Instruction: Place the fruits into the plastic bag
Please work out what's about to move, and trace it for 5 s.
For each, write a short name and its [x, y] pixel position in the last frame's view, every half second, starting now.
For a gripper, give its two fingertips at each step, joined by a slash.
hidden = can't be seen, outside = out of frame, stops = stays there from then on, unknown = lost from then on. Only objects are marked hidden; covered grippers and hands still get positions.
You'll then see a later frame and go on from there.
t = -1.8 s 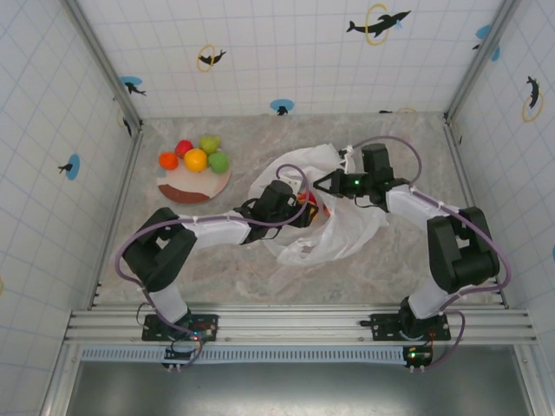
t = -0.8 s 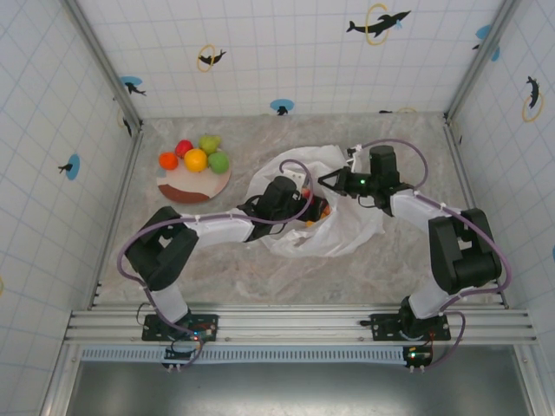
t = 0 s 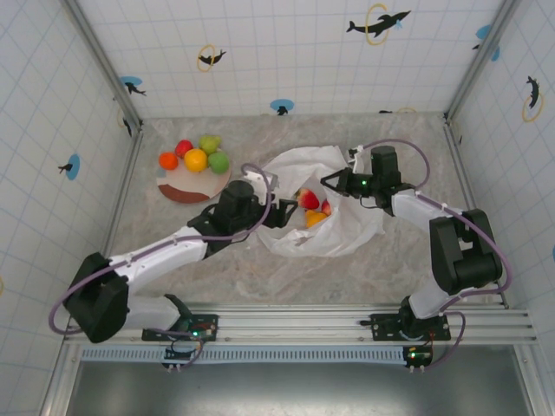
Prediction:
yellow round citrus: [195, 159] [195, 159] [195, 159] [195, 159] [196, 160] [197, 162] [192, 164] [215, 178] [294, 208] [298, 198] [295, 183]
robot's left gripper: [275, 197]/[296, 204] [218, 192]/[241, 187] [184, 173]/[205, 160] [179, 159]/[201, 144] [182, 163]/[204, 150] [186, 167]/[205, 155] [183, 178]/[201, 166] [200, 173]/[220, 163] [285, 205]/[306, 212] [284, 195]/[306, 201] [279, 178]/[302, 181]
robot's right gripper: [321, 180]/[321, 180] [322, 181]/[322, 181] [322, 181]/[322, 181] [322, 178]/[322, 178] [322, 179]/[322, 179] [323, 178]/[323, 178] [324, 178]/[324, 178] [324, 178]/[324, 178] [320, 177]/[320, 177] [313, 177]/[313, 177] [309, 177]/[309, 177]

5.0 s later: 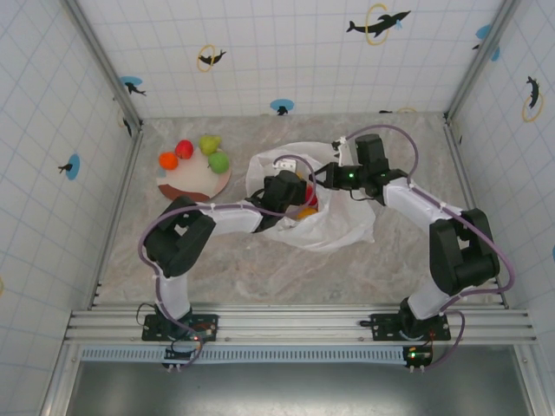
white plastic bag: [313, 196] [313, 197] [313, 197] [313, 198] [313, 198] [311, 198] [312, 198] [316, 200] [328, 197] [330, 199] [319, 206]
yellow round citrus: [295, 183] [294, 182] [292, 183] [289, 186] [290, 186] [290, 186] [290, 186] [290, 189] [311, 188] [325, 186] [321, 186]
red strawberry: [310, 195] [311, 194] [312, 197] [312, 197] [311, 196] [311, 196] [311, 196] [312, 197] [325, 200] [332, 203] [330, 205]
light orange fruit with stem: [308, 216] [307, 216] [307, 214] [307, 212] [307, 212] [307, 212] [307, 212] [309, 214] [320, 217] [327, 218] [326, 216]
reddish peach: hidden hidden hidden hidden hidden hidden hidden [328, 208] hidden hidden [355, 211]
robot's left gripper: [279, 179]/[302, 181] [279, 175]/[306, 179] [280, 179]/[307, 183] [284, 190]/[308, 196] [259, 196]/[283, 199] [241, 211]/[261, 204] [247, 213]/[263, 207] [261, 207]/[261, 207] [308, 199]/[308, 199] [290, 206]/[296, 206] [251, 203]/[275, 205]
robot's right gripper: [309, 177]/[309, 177] [309, 178]/[309, 178] [313, 176]/[313, 176] [315, 179]/[315, 179] [315, 180]/[315, 180] [315, 180]/[315, 180] [315, 180]/[315, 180] [317, 180]/[317, 180] [344, 159]/[344, 159] [340, 171]/[340, 171] [329, 176]/[329, 176]

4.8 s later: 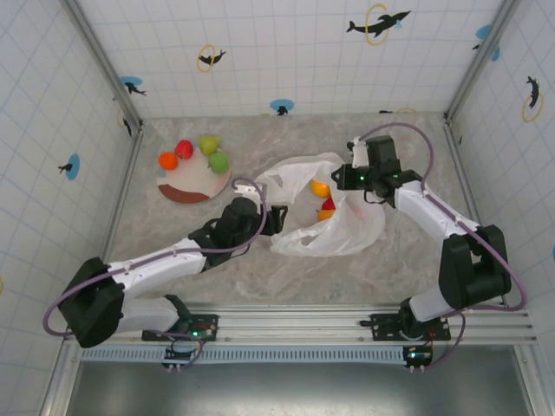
green lime: [219, 162] [219, 162] [219, 162] [219, 162] [219, 162] [219, 162] [219, 162] [219, 162] [219, 163] [218, 165] [217, 175]
robot's left gripper: [265, 206]/[286, 208] [227, 194]/[255, 192] [187, 177]/[212, 164] [195, 157]/[222, 150] [203, 156]/[229, 153] [207, 157]/[228, 155] [207, 158]/[228, 156] [208, 159]/[229, 156] [208, 161]/[229, 158] [210, 163]/[227, 161] [204, 173]/[222, 169]

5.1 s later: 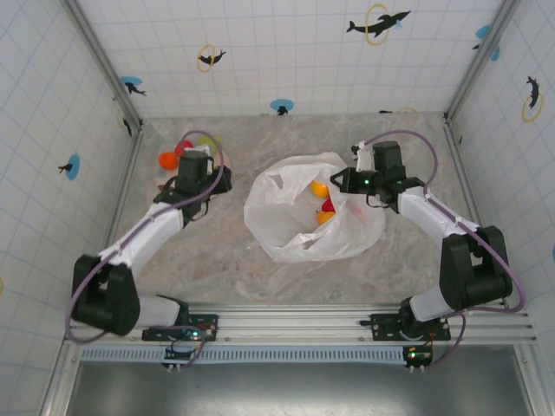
green lime: [217, 178] [273, 201] hidden hidden hidden [297, 198] stops
robot's left gripper: [211, 175]/[229, 171] [266, 192]/[283, 197] [290, 196]/[308, 204] [288, 191]/[308, 198] [289, 190]/[311, 198] [290, 193]/[312, 202] [282, 186]/[303, 195] [231, 163]/[257, 164] [191, 141]/[219, 136] [190, 139]/[216, 137] [196, 136]/[221, 137]

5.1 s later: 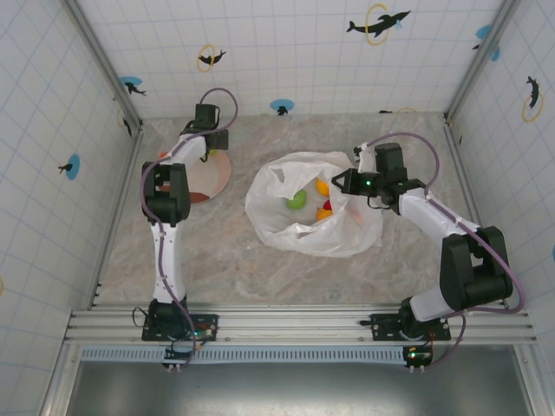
green lime: [296, 198] [296, 198] [296, 198] [296, 198] [296, 198] hidden hidden hidden hidden hidden [307, 192]
yellow-green pear: [209, 144] hidden hidden hidden [258, 160] [286, 193] [313, 225] [312, 215] [314, 210] stops
robot's left gripper: [196, 138]/[222, 139] [200, 144]/[221, 146] [202, 144]/[219, 146] [196, 132]/[214, 131] [244, 157]/[263, 160] [285, 207]/[300, 215] [305, 222]/[318, 232] [301, 207]/[317, 216] [305, 205]/[323, 215] [302, 204]/[323, 215] [302, 207]/[321, 221]
robot's right gripper: [332, 180]/[332, 180] [333, 180]/[333, 180] [333, 180]/[333, 180] [333, 180]/[333, 180] [332, 180]/[332, 180] [332, 179]/[332, 179] [328, 181]/[328, 181] [326, 189]/[326, 189] stops

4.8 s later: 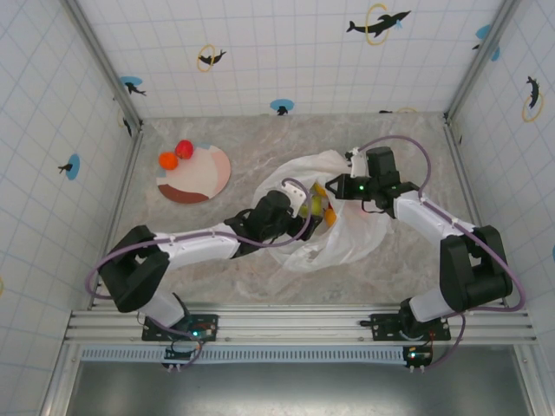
deep orange tangerine: [168, 160] [168, 160] [168, 160] hidden hidden [168, 160] [168, 160] [169, 161] [170, 162] [173, 174] [175, 178]
robot's left gripper: [301, 206]/[321, 219] [292, 193]/[311, 205] [237, 176]/[263, 177] [184, 168]/[213, 160] [153, 165]/[179, 152] [151, 159]/[174, 147] [154, 161]/[176, 150] [159, 162]/[176, 153] [161, 162]/[176, 154] [164, 176]/[179, 168] [165, 180]/[181, 170]

